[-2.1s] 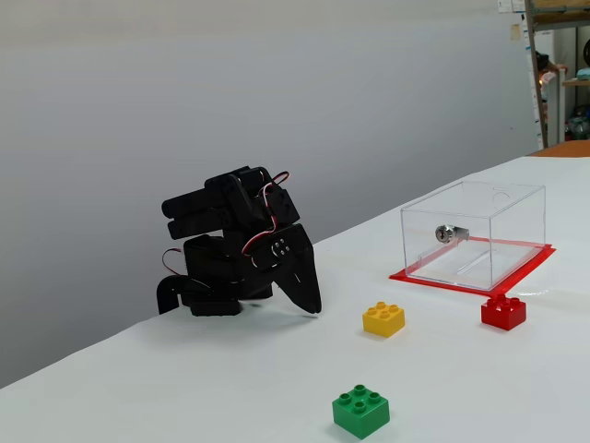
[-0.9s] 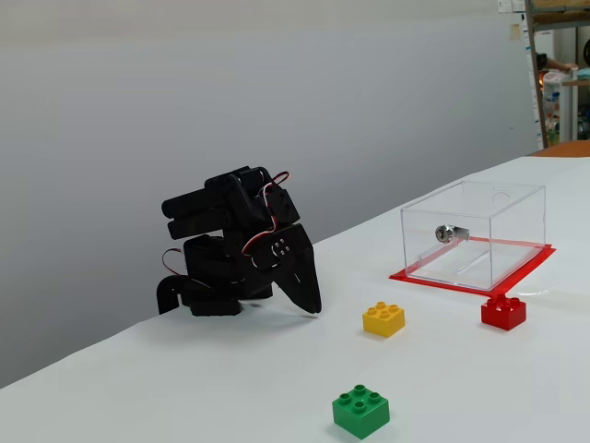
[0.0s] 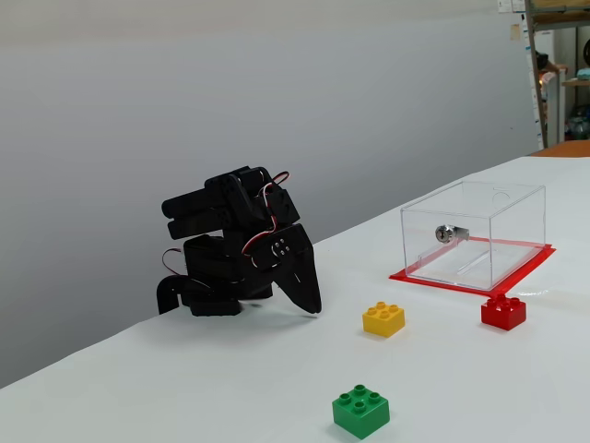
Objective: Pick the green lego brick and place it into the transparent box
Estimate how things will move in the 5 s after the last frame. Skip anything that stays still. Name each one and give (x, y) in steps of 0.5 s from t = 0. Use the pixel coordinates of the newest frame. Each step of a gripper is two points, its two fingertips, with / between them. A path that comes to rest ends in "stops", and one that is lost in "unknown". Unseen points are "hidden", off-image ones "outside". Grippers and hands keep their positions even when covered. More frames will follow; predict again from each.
gripper: (318, 309)/(318, 309) (318, 308)/(318, 308) (327, 281)/(327, 281) (353, 260)/(353, 260) (379, 275)/(379, 275) (368, 313)/(368, 313) (379, 336)/(379, 336) (365, 348)/(331, 365) (369, 360)/(317, 391) (379, 382)/(326, 418) (378, 392)/(318, 428)

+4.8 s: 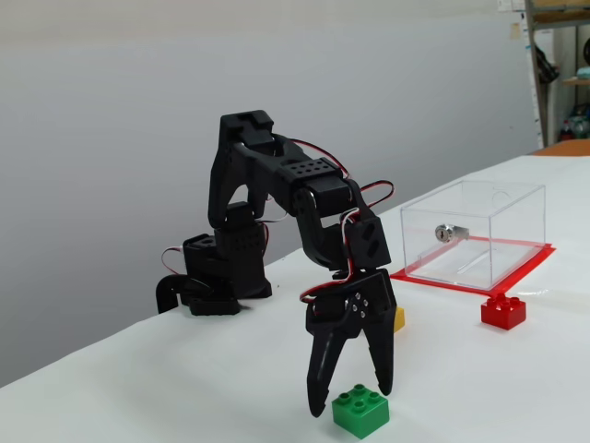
green lego brick: (360, 411) (360, 411) (364, 408) (360, 361) (356, 247) (368, 180) (389, 162) (410, 144) (435, 181) (459, 217) (478, 246)
gripper: (379, 387)/(320, 423) (377, 394)/(316, 431) (372, 405)/(339, 425) (364, 380)/(336, 392) (356, 266)/(326, 273) (382, 193)/(363, 198) (402, 160)/(397, 163) (403, 160)/(412, 162) (435, 173)/(447, 175) (440, 189)/(454, 192) (440, 188)/(462, 193)

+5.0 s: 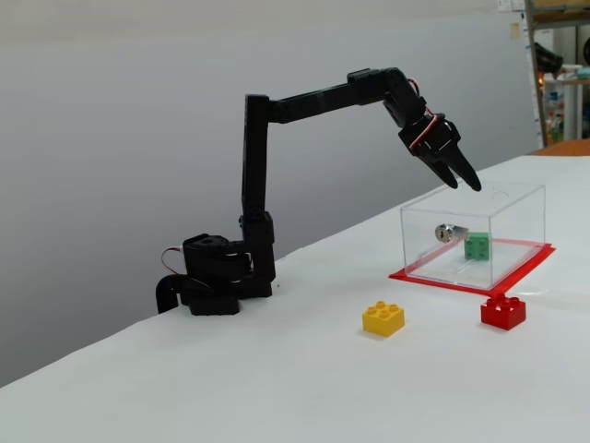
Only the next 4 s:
gripper: (440, 188)/(462, 193) (438, 162)/(439, 162) (420, 145)/(420, 146) (366, 185)/(366, 185) (344, 234)/(343, 235) (347, 293)/(347, 293) (343, 304)/(343, 304) (319, 308)/(319, 308) (319, 308)/(319, 308)

